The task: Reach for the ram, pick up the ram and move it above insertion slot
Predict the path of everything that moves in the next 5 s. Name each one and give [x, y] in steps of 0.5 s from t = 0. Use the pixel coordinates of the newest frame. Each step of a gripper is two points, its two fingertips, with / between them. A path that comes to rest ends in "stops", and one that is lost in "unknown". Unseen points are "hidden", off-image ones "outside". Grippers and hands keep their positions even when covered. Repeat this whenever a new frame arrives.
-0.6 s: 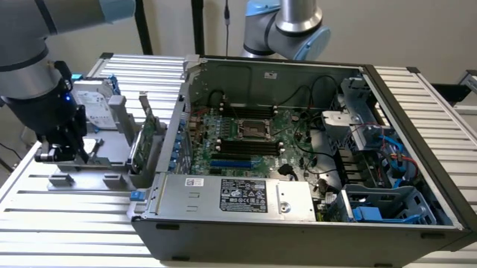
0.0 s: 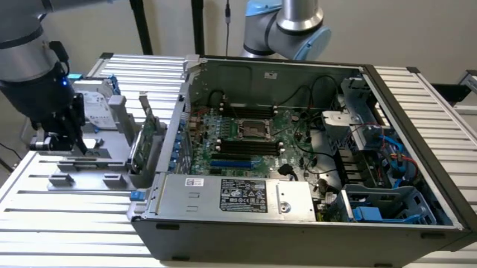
green RAM stick: [74, 152] [76, 144] [80, 135] [86, 127] [92, 119] [100, 110] [107, 103] [114, 100] [122, 97] [131, 95] [140, 92]
gripper: [81, 153]/[81, 154] [83, 145]/[82, 146] [88, 137]/[87, 138] [95, 129]/[95, 130] [104, 120]/[103, 122] [112, 111]/[112, 113] [120, 104]/[120, 105] [127, 101]/[126, 102] [134, 98]/[134, 99] [143, 95]/[143, 97] [152, 93]/[152, 94]

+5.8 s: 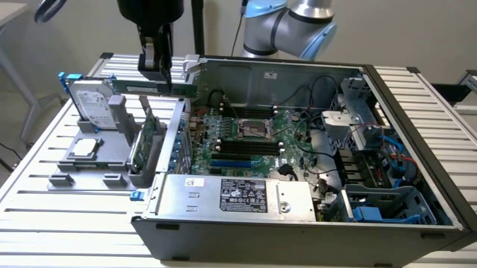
green RAM stick: [155, 89] [164, 86] [173, 84] [182, 82] [192, 80] [203, 79] [216, 78] [229, 77] [241, 76] [252, 76] [258, 76]
gripper: [166, 89]/[166, 91] [175, 87]/[175, 88] [183, 85]/[183, 86] [192, 83]/[192, 84] [202, 81]/[201, 82] [213, 80]/[213, 81] [225, 78]/[225, 80] [237, 78]/[237, 79] [250, 77]/[250, 78] [263, 76]/[263, 78] [269, 76]/[269, 78]

